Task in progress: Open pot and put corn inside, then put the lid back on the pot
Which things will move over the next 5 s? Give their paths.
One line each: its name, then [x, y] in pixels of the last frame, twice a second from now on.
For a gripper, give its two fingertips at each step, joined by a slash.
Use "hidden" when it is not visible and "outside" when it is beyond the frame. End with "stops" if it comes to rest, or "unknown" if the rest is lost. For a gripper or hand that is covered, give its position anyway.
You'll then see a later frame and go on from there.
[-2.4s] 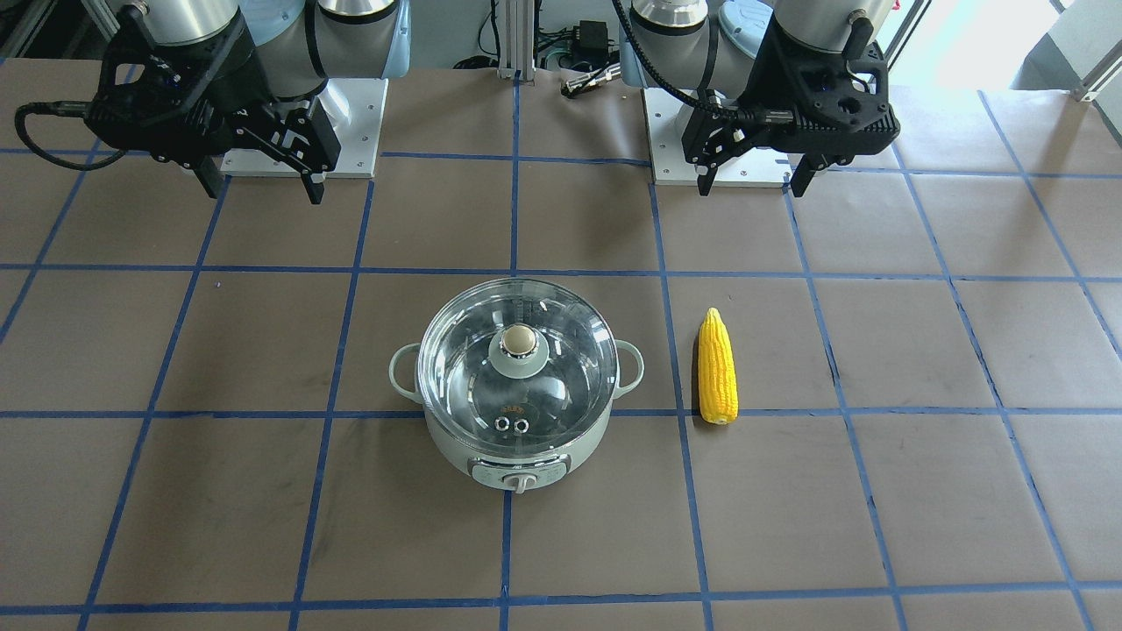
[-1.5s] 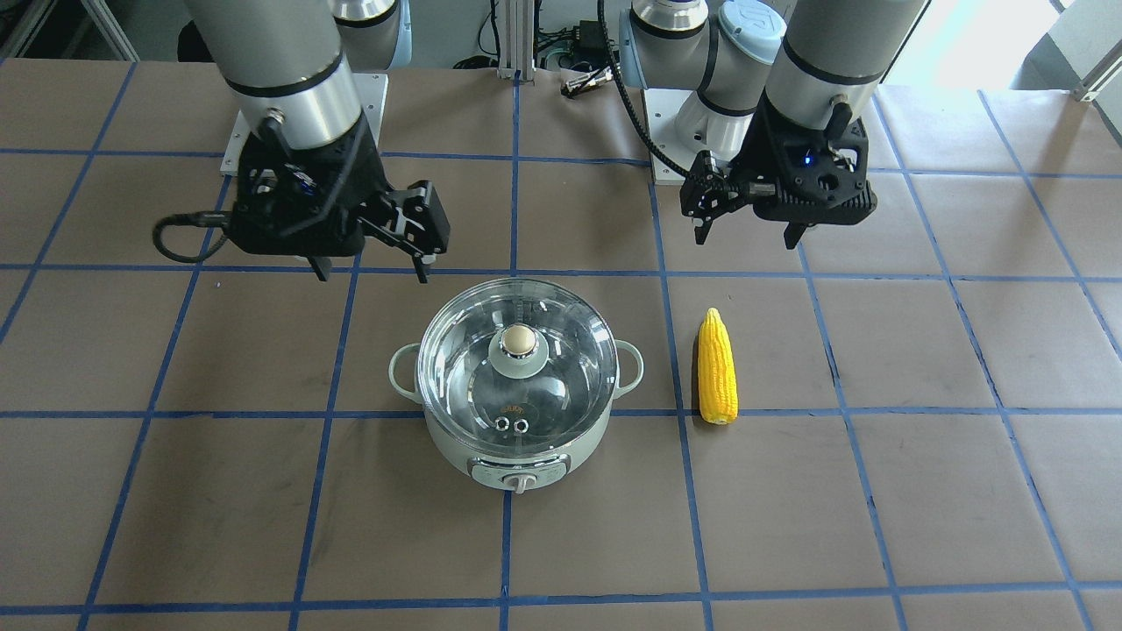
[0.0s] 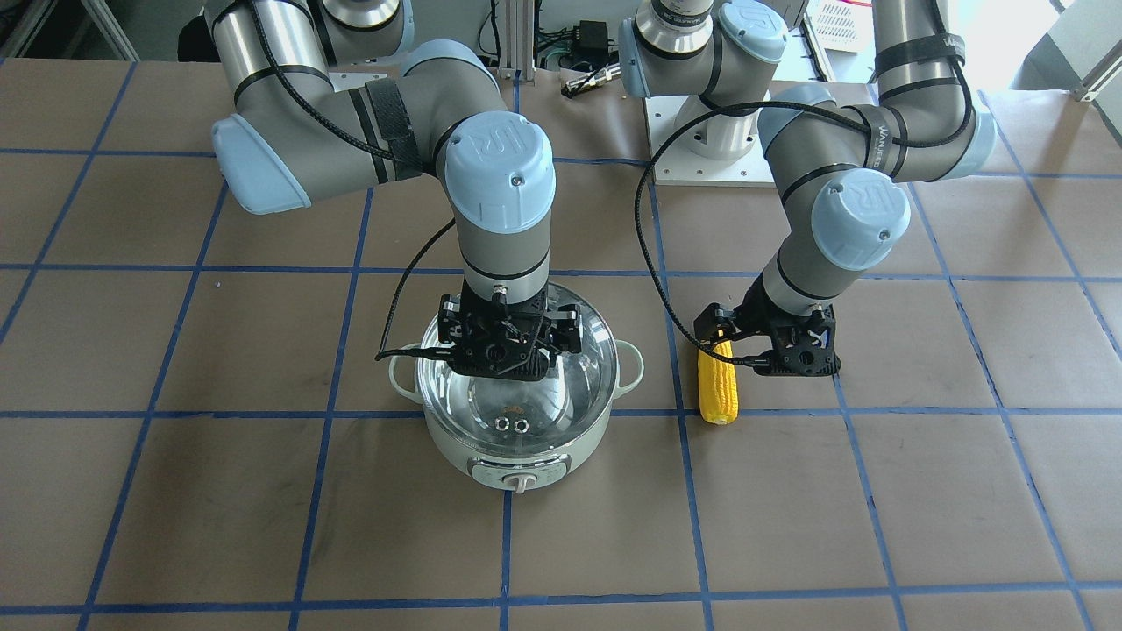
glass pot lid with knob: [517, 361] [517, 361] [516, 359] [508, 354] [425, 315] [367, 284] [315, 242] [262, 199] [259, 203] [258, 209] [256, 214]
yellow corn cob: [717, 368] [717, 368] [716, 368] [717, 368] [731, 362] [731, 356] [673, 336] [615, 316] [579, 331] [544, 347] [512, 362]
robot's left gripper: [766, 350]/[705, 350] [756, 367]/[697, 366] [751, 376]/[695, 374] [737, 379]/[697, 377] [737, 376]/[715, 375] [775, 349]/[750, 351] [701, 305]/[673, 304] [623, 313]/[594, 313] [560, 334]/[533, 336] [527, 343]/[501, 344] [524, 357]/[499, 357]
robot's right gripper: [548, 366]/[473, 358] [548, 365]/[484, 356] [537, 362]/[493, 356] [532, 347]/[491, 341] [465, 284]/[419, 278] [299, 237]/[247, 233] [272, 194]/[220, 193] [277, 178]/[226, 176] [275, 185]/[224, 183] stops

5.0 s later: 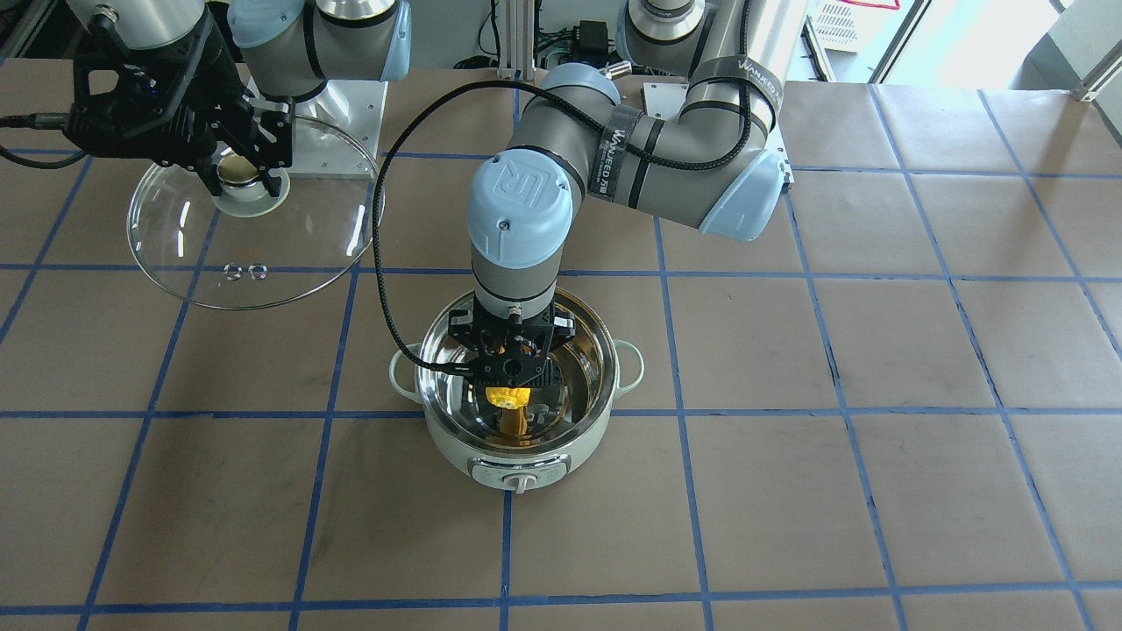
glass pot lid with knob: [256, 214] [256, 215] [256, 216] [264, 222] [351, 268] [438, 313] [509, 352] [515, 358] stops
yellow corn cob: [512, 361] [511, 373] [511, 384] stops
robot's left gripper: [524, 357]/[499, 357] [529, 363]/[496, 362] [542, 362]/[481, 360] [551, 354]/[483, 348] [651, 330]/[573, 326] [722, 270]/[633, 267] [732, 268]/[642, 263] [733, 268]/[642, 264] [769, 273]/[678, 273] [832, 280]/[742, 285] [837, 280]/[748, 285]
robot's right gripper: [272, 189]/[220, 187] [275, 190]/[223, 188] [275, 190]/[224, 188] [270, 195]/[218, 193] [289, 216]/[238, 213] [471, 302]/[427, 298] [538, 345]/[497, 341] [545, 352]/[505, 349] [538, 359]/[497, 357] stops

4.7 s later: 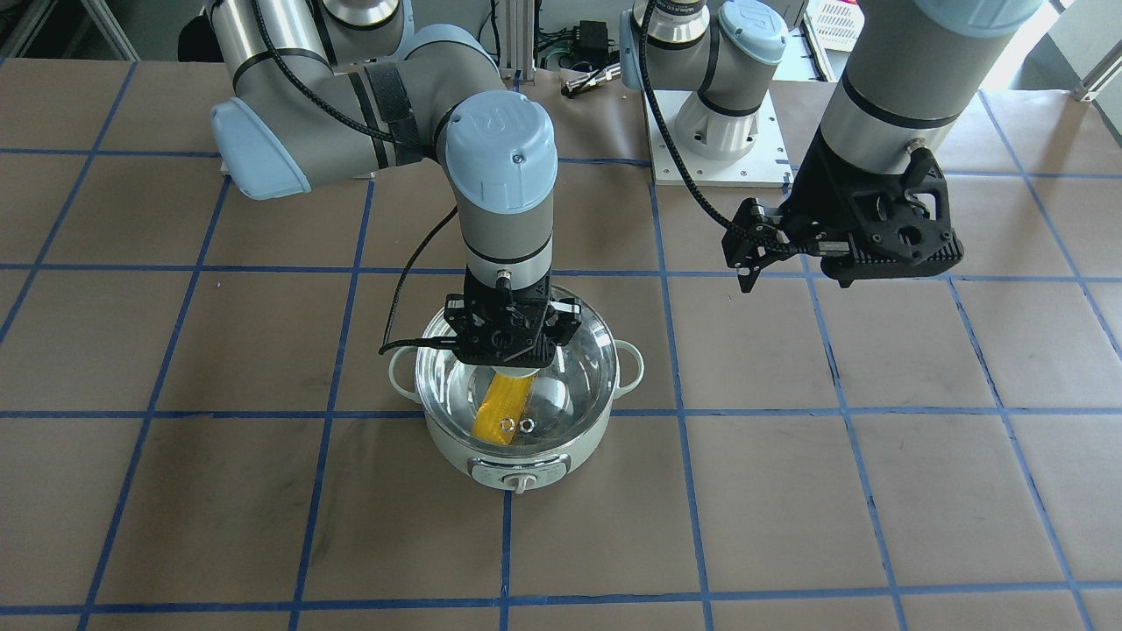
robot's right gripper: [534, 361]/[494, 358] [533, 361]/[493, 358] [533, 361]/[493, 359] [534, 360]/[495, 357] [533, 359]/[494, 356] [533, 356]/[493, 354] [533, 361]/[491, 358] [500, 353]/[417, 348] [329, 254]/[234, 252] [293, 225]/[194, 225] [294, 223]/[195, 224]

